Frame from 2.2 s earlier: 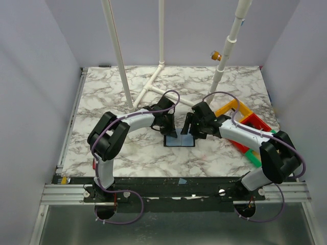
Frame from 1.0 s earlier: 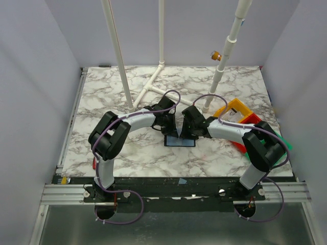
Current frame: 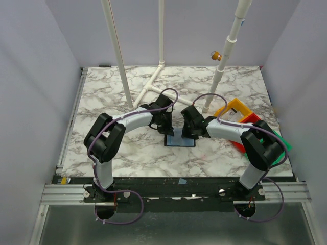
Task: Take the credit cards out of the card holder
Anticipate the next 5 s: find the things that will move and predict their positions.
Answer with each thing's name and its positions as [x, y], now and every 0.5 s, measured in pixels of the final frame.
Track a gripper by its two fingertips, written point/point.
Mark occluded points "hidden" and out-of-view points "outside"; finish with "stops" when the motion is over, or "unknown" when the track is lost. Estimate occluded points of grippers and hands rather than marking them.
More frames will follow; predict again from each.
robot's right gripper: [183, 136]/[183, 136] [183, 136]/[183, 136] [183, 136]/[183, 136] [183, 136]/[183, 136] [183, 129]/[187, 130] [179, 136]/[184, 136] [171, 137]/[175, 137] [172, 137]/[176, 136] [174, 137]/[176, 137] [175, 137]/[175, 137] [179, 134]/[179, 134]

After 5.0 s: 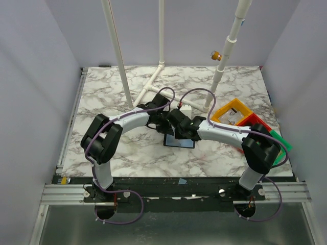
robot's left gripper: [173, 134]/[173, 134] [181, 137]/[181, 137] [190, 138]/[190, 138] [189, 138]/[189, 138] [173, 134]/[173, 134] [172, 136]/[172, 136] stops
robot's right gripper: [180, 135]/[180, 135] [183, 136]/[185, 136] [190, 130]/[196, 131] [192, 133]/[198, 134] [182, 133]/[187, 135] [181, 136]/[186, 138] [179, 136]/[183, 138] [176, 135]/[181, 137] [180, 135]/[184, 137] [182, 138]/[183, 139] [183, 138]/[184, 139]

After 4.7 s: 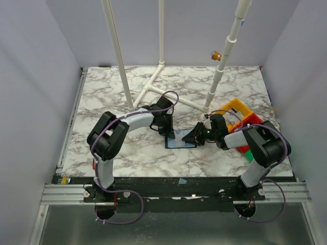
pale printed credit card: [179, 138] [180, 138] [181, 138] [183, 138] [187, 137] [190, 136] [192, 131] [198, 127] [220, 117] [226, 119] [226, 120]
robot's left gripper: [174, 137]/[174, 137] [174, 137]/[174, 137] [174, 137]/[174, 137] [174, 137]/[174, 137] [174, 137]/[174, 137] [174, 134]/[174, 134] [168, 126]/[175, 126] [157, 125]/[173, 123] [153, 128]/[168, 127] stops
robot's right gripper: [183, 138]/[184, 140] [183, 139]/[184, 139] [185, 139]/[185, 139] [188, 139]/[188, 139] [192, 136]/[192, 136] [194, 135]/[194, 135] [194, 130]/[194, 130] [200, 127]/[200, 127] [221, 117]/[221, 117] [232, 115]/[232, 115] [235, 118]/[235, 119]

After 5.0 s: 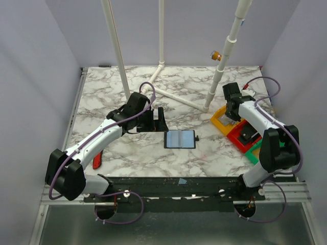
robot's left gripper: [153, 130]/[168, 130] [153, 130]/[168, 130] [153, 130]/[168, 130] [153, 131]/[168, 130] [152, 132]/[168, 131] [153, 134]/[168, 133] [159, 138]/[167, 136] [167, 141]/[168, 141] stops
robot's right gripper: [235, 118]/[235, 118] [227, 113]/[238, 119] [225, 108]/[241, 117] [224, 108]/[239, 118] [219, 114]/[235, 124] [196, 124]/[212, 130] [175, 131]/[190, 135] [174, 135]/[186, 137] [168, 137]/[177, 137] [170, 141]/[179, 140] [171, 141]/[181, 141]

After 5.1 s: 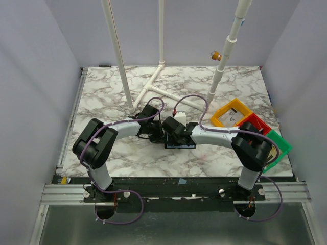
robot's left gripper: [167, 142]/[167, 142] [167, 142]/[167, 142] [167, 142]/[167, 142] [167, 142]/[167, 142] [167, 137]/[167, 137] [174, 134]/[174, 134] [183, 134]/[183, 134] [191, 136]/[191, 136] [184, 132]/[184, 132] [173, 135]/[173, 135] [173, 137]/[173, 137]
robot's right gripper: [171, 142]/[181, 141] [171, 141]/[182, 142] [173, 141]/[182, 142] [177, 141]/[180, 142] [180, 139]/[181, 139] [182, 137]/[182, 137] [183, 134]/[187, 136] [192, 130]/[198, 132] [188, 129]/[194, 131] [182, 133]/[187, 135] [182, 133]/[187, 135]

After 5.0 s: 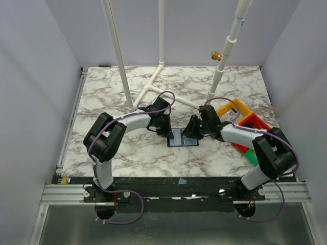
pale credit card with black stripe: [179, 137] [179, 137] [180, 137] [180, 137] [181, 137] [182, 137] [182, 137] [182, 137] [183, 137] [187, 137] [191, 137]
robot's right gripper: [182, 133]/[187, 135] [183, 134]/[186, 136] [184, 135]/[186, 137] [184, 137]/[184, 137] [187, 137]/[187, 137] [188, 137]/[188, 137] [188, 136]/[188, 137] [187, 136]/[187, 137] [188, 137]/[188, 137] [193, 135]/[193, 135] [196, 136]/[196, 136]

